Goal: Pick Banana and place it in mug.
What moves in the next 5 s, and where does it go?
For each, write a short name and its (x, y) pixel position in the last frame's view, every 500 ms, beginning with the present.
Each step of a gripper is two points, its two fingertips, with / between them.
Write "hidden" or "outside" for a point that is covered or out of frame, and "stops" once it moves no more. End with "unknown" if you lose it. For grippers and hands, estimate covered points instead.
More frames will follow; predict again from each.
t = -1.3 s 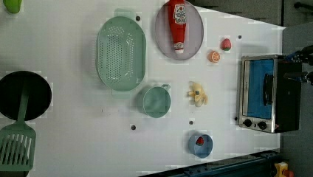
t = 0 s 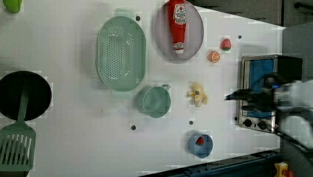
peeled yellow toy banana: (198, 94) (198, 94) (198, 95) (199, 95) (202, 95) (243, 93) (243, 95) (213, 98) (179, 100) (171, 98) (156, 102)
black robot gripper: (225, 100)/(228, 96) (203, 100)/(205, 97) (196, 97)/(197, 94) (193, 99)/(194, 96) (198, 99)/(199, 97) (236, 98)/(237, 95) (233, 100)/(235, 97) (204, 103)/(207, 99) (173, 105)/(176, 100) (163, 101)/(166, 96) (175, 104)/(161, 91)

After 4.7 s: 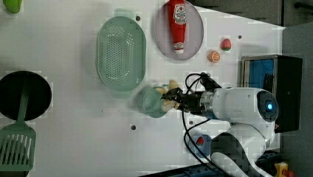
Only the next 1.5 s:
peeled yellow toy banana: (169, 96) (154, 102) stops
black robot gripper: (161, 98)/(164, 94) (185, 107)/(168, 93) (232, 107)/(216, 88) (279, 100)/(267, 75)

